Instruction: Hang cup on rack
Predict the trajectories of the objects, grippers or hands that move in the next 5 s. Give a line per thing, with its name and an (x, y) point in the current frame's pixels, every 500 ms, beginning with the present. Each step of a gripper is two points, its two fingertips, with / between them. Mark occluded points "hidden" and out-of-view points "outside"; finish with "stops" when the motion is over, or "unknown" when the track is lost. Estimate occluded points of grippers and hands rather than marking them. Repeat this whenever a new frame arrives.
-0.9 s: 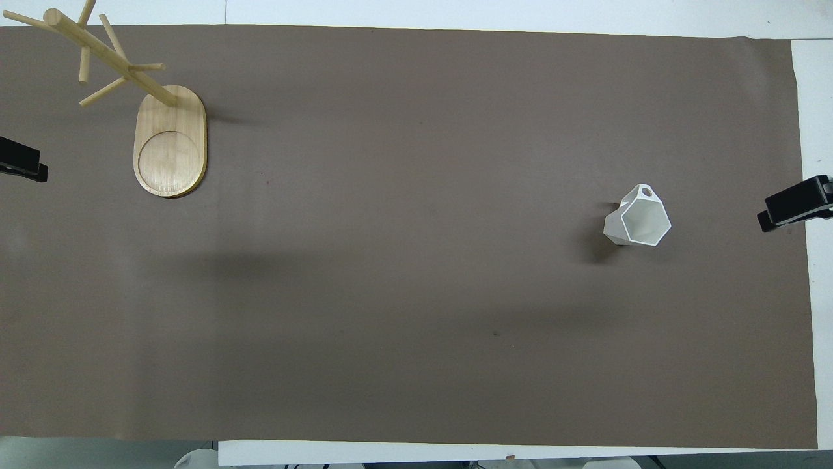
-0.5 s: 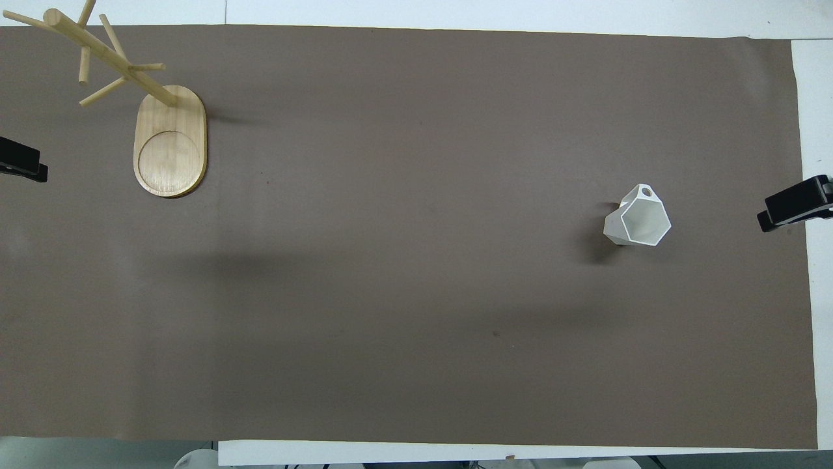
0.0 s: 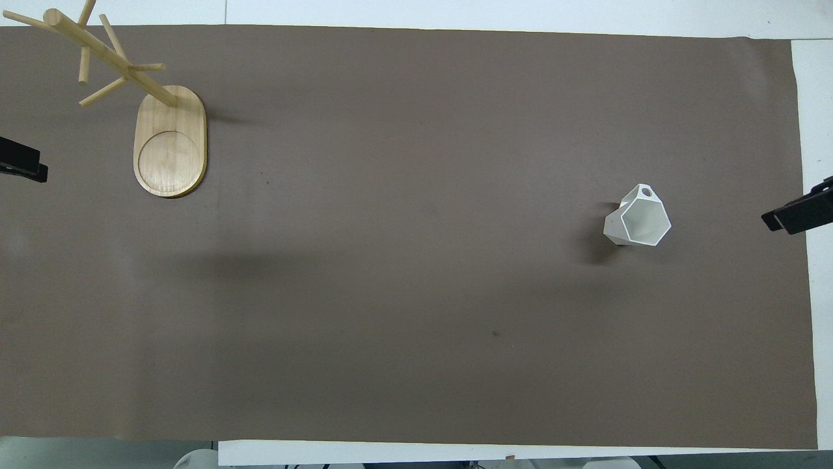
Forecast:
white faceted cup: (638, 218) (638, 218) (638, 218) (638, 218) (638, 218) (636, 218) (632, 222) (581, 201) (428, 169) (378, 172) (363, 176)
robot's left gripper: (33, 173)/outside (33, 173)/outside (36, 178)/outside (54, 178)/outside (57, 178)/outside (57, 178)/outside (57, 179)/outside (70, 186)/(1, 189) (166, 183)/(98, 198) (280, 180)/(216, 206) (347, 149)/(292, 179)
robot's right gripper: (830, 186)/(771, 220) (780, 176)/(771, 222) (712, 200)/(716, 246) (658, 210)/(662, 256) (640, 204)/(643, 250) (627, 207)/(631, 253) (612, 209)/(617, 254) (560, 189)/(565, 228) (419, 162)/(415, 204) (376, 164)/(365, 207) (367, 168)/(354, 211)

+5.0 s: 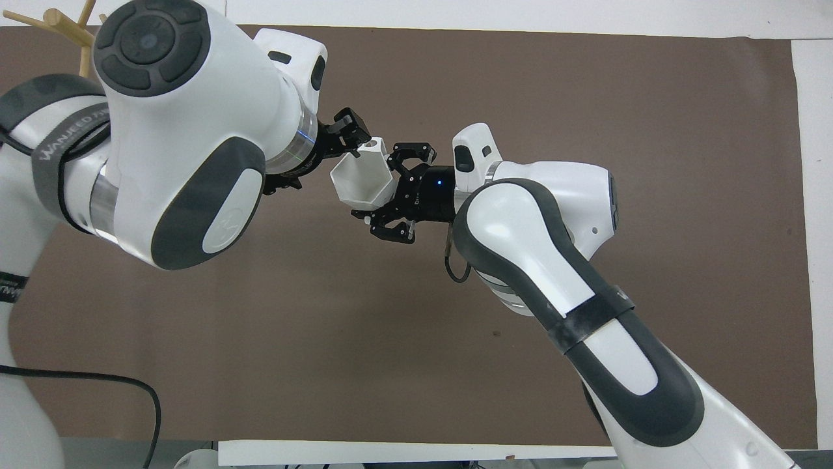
white faceted cup: (363, 176) (367, 176) (367, 175) (346, 153) (288, 93) (222, 72) (184, 62) (191, 70) (184, 76) (172, 83) (165, 87)
robot's left gripper: (348, 149)/(293, 179) (348, 172)/(324, 186) (341, 180)/(337, 182) (326, 174)/(324, 175) (254, 97)/(252, 99) (201, 94)/(200, 96) (162, 84)/(163, 87) (172, 91)/(172, 94) (164, 99)/(164, 102) (151, 105)/(151, 115) (125, 100)/(128, 151)
robot's right gripper: (367, 168)/(354, 211) (368, 167)/(355, 210) (370, 165)/(356, 209) (408, 151)/(397, 206) (589, 167)/(593, 220) (704, 165)/(710, 220) (814, 139)/(795, 203) outside/(804, 224) outside/(779, 216) stops

